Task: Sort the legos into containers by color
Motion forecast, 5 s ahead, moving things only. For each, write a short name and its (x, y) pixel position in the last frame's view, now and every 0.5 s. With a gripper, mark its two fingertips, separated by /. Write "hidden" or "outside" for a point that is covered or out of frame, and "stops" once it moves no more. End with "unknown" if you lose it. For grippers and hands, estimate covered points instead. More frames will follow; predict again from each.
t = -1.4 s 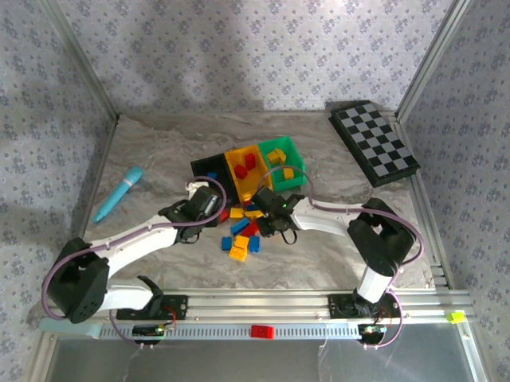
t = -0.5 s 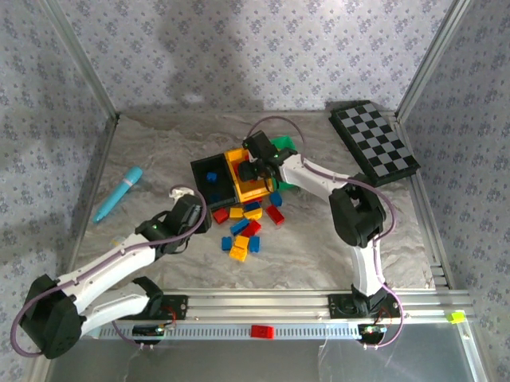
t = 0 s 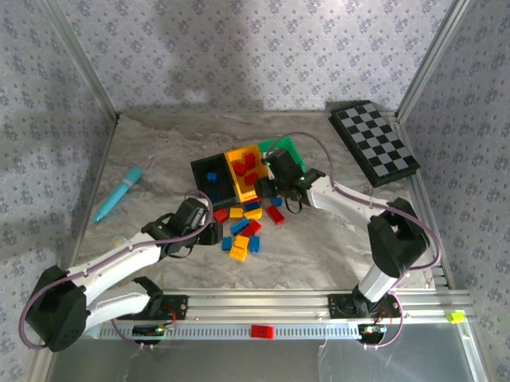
square blue brick: (254, 244) (254, 244) (255, 244) (256, 244) (260, 245) (264, 246) (268, 247) (271, 247) stops
square yellow brick: (241, 242) (242, 241) (243, 241) (245, 240) (251, 238) (255, 239) (259, 240) stops
robot's left gripper: (204, 231)/(219, 231) (215, 240)/(231, 242) (219, 237)/(236, 239) (212, 235)/(229, 236) (223, 235)/(238, 237) (224, 235)/(243, 240) (227, 238)/(246, 246) (232, 238)/(249, 246) (229, 239)/(243, 247) (222, 235)/(233, 241) (201, 190)/(214, 191)
robot's right gripper: (259, 187)/(274, 183) (270, 197)/(284, 193) (273, 198)/(288, 194) (274, 198)/(288, 194) (275, 200)/(289, 196) (275, 200)/(290, 196) (276, 200)/(290, 197) (277, 200)/(292, 196) stops

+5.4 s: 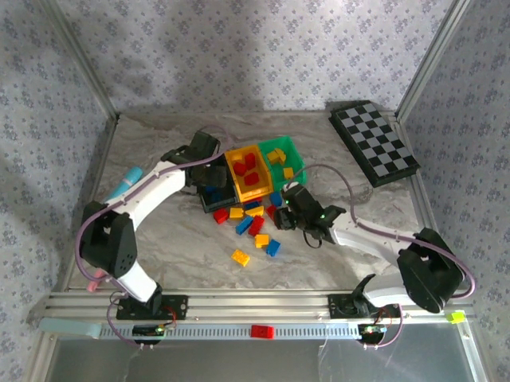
square blue brick: (273, 247) hidden hidden hidden hidden hidden (218, 181) stops
robot's left gripper: (195, 177)/(218, 178) (192, 181)/(216, 181) (195, 185)/(218, 185) (191, 197)/(215, 197) (179, 209)/(204, 207) (181, 216)/(204, 215) (209, 228)/(229, 233) (234, 246)/(252, 259) (233, 247)/(249, 263) (237, 252)/(248, 262) (233, 236)/(244, 243)
robot's right gripper: (278, 216)/(293, 212) (266, 244)/(284, 237) (266, 249)/(277, 244) (259, 228)/(270, 223) (221, 193)/(232, 188) (214, 186)/(230, 179) (234, 193)/(250, 186) (262, 200)/(279, 195) (267, 200)/(284, 194) (268, 198)/(285, 193) (276, 200)/(293, 195)

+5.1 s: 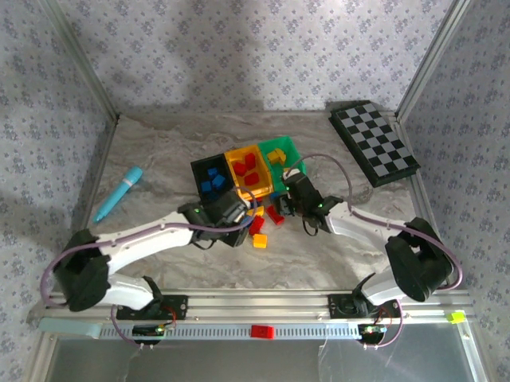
small red brick: (252, 179) (252, 179) (252, 179) (252, 179) (252, 179) (252, 179) (252, 179) (249, 181) (245, 185) stops
long red brick: (275, 215) (275, 215) (275, 215) (275, 215) (275, 215) (274, 215) (272, 215) (264, 200) (251, 176) stops
robot's left gripper: (229, 228)/(241, 234) (228, 193)/(240, 196) (269, 151)/(281, 154) (270, 148)/(288, 153) (247, 165)/(266, 169) (220, 186)/(240, 190) (203, 194)/(224, 196) (198, 202)/(218, 202) (201, 205)/(221, 205) (219, 217)/(236, 218) (235, 217)/(250, 222)
robot's right gripper: (279, 201)/(295, 196) (292, 203)/(309, 200) (298, 199)/(315, 197) (298, 199)/(315, 197) (283, 208)/(299, 205) (267, 214)/(281, 209) (268, 217)/(276, 213) (261, 200)/(269, 197) (243, 172)/(257, 168) (252, 188)/(266, 183) (263, 194)/(278, 189)

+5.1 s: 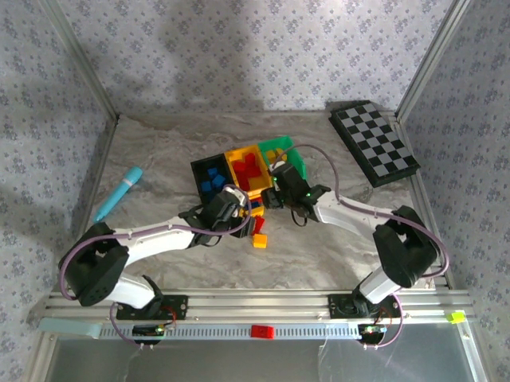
square yellow brick: (260, 240) hidden hidden hidden hidden hidden hidden hidden (286, 165) stops
robot's left gripper: (236, 217)/(251, 222) (253, 228)/(269, 237) (252, 232)/(270, 242) (252, 237)/(268, 246) (253, 238)/(266, 245) (255, 220)/(268, 226) (264, 169)/(278, 172) (276, 151)/(293, 155) (258, 167)/(280, 173) (241, 191)/(259, 195) (235, 214)/(254, 220)
robot's right gripper: (267, 195)/(282, 190) (294, 191)/(310, 189) (298, 192)/(314, 191) (297, 194)/(312, 193) (297, 194)/(312, 193) (298, 195)/(313, 194) (298, 194)/(313, 194) (298, 195)/(314, 195) (289, 200)/(303, 199) (273, 203)/(287, 200) (266, 207)/(280, 202)

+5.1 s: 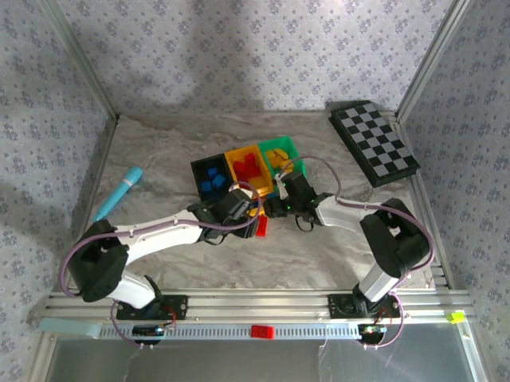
long blue brick: hidden (245, 224) hidden hidden hidden hidden hidden hidden hidden hidden (210, 189)
square blue brick: (274, 198) hidden hidden hidden (273, 198) hidden hidden hidden hidden (261, 195) hidden
robot's left gripper: (234, 217)/(252, 223) (232, 226)/(246, 232) (238, 227)/(244, 229) (239, 213)/(244, 214) (212, 186)/(218, 186) (205, 182)/(224, 183) (206, 185)/(226, 187) (212, 188)/(232, 191) (218, 189)/(238, 192) (211, 191)/(231, 193) (179, 201)/(199, 198)
robot's right gripper: (267, 206)/(281, 202) (271, 203)/(285, 200) (271, 202)/(285, 198) (272, 202)/(286, 199) (271, 205)/(285, 201) (268, 204)/(283, 200) (267, 201)/(279, 198) (273, 201)/(284, 199) (274, 202)/(282, 200) (274, 202)/(282, 200) (229, 185)/(237, 182)

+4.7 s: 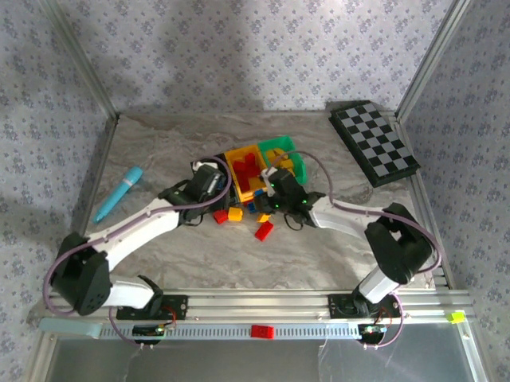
square blue brick: (261, 195) hidden (224, 193) (224, 193) (224, 193) (224, 193) hidden hidden hidden hidden hidden
robot's left gripper: (202, 193)/(222, 194) (174, 206)/(193, 202) (180, 211)/(201, 207) (188, 215)/(209, 212) (199, 227)/(220, 224) (206, 223)/(227, 219) (209, 218)/(227, 210) (208, 218)/(223, 209) (212, 221)/(225, 214) (219, 206)/(226, 203) (209, 211)/(227, 207)
robot's right gripper: (257, 200)/(265, 197) (216, 178)/(228, 173) (226, 190)/(240, 184) (252, 199)/(266, 193) (276, 198)/(291, 194) (279, 195)/(294, 192) stops

